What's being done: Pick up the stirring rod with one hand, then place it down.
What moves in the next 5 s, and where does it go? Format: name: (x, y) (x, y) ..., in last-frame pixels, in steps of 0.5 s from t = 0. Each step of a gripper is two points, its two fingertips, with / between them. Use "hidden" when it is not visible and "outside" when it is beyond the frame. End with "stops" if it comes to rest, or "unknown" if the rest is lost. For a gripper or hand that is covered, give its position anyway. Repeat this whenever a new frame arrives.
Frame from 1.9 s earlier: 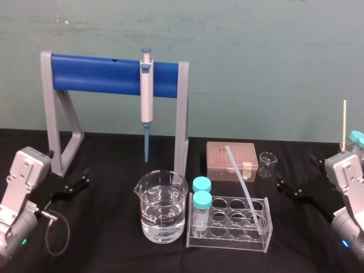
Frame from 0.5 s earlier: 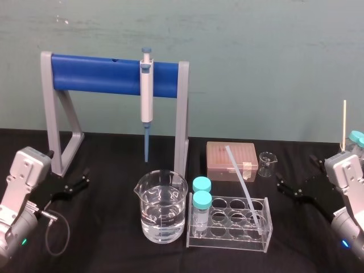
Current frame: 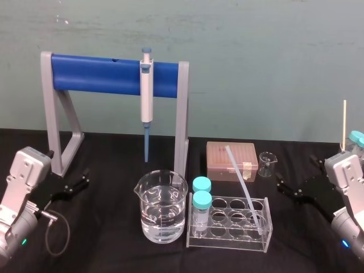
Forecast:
translucent white stirring rod: (244, 190) (244, 190) (244, 190) (244, 190) (244, 190) (244, 190) (244, 190) (244, 190) (245, 190) (247, 187) (249, 182)
robot's right gripper: (278, 172)/(309, 157) (278, 161)/(312, 145) (253, 155)/(284, 133) (229, 155)/(256, 135) (225, 161)/(249, 143) (220, 164)/(242, 148) (219, 169)/(241, 153) (219, 168)/(240, 153) (224, 164)/(235, 157) (230, 162)/(232, 161) (232, 159)/(234, 158)

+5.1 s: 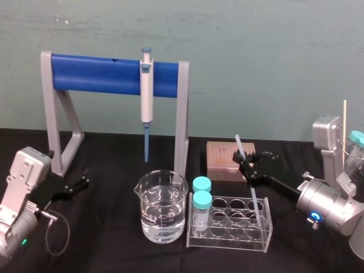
translucent white stirring rod: (250, 181) (255, 159) (266, 143) (277, 145) (282, 152) stops
robot's right gripper: (234, 153)/(236, 152) (238, 130)/(240, 128) (249, 109)/(252, 108) (269, 119)/(272, 117) (274, 125)/(277, 123) stops

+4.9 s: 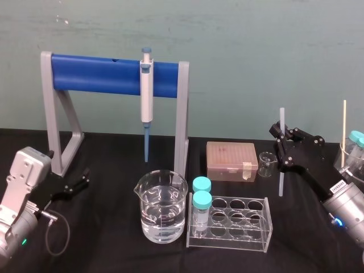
translucent white stirring rod: (282, 152) (282, 152) (272, 158) (261, 164) (252, 169) (248, 174) (246, 183) (248, 186) (248, 187) (246, 188) (244, 190)
robot's right gripper: (273, 124)/(276, 123) (273, 124)/(276, 123) (263, 128)/(266, 126) (247, 137)/(250, 135) (240, 143)/(242, 141) (234, 150)/(237, 148) (232, 159)/(234, 157) (232, 162)/(234, 160) (232, 162)/(234, 160) (225, 165)/(237, 154) (220, 170)/(242, 150)

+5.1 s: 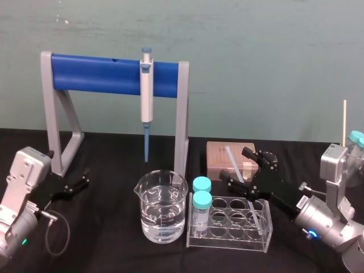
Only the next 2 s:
robot's right gripper: (220, 171)/(242, 150) (219, 167)/(241, 145) (235, 144)/(264, 123) (266, 144)/(297, 137) (266, 153)/(296, 147)

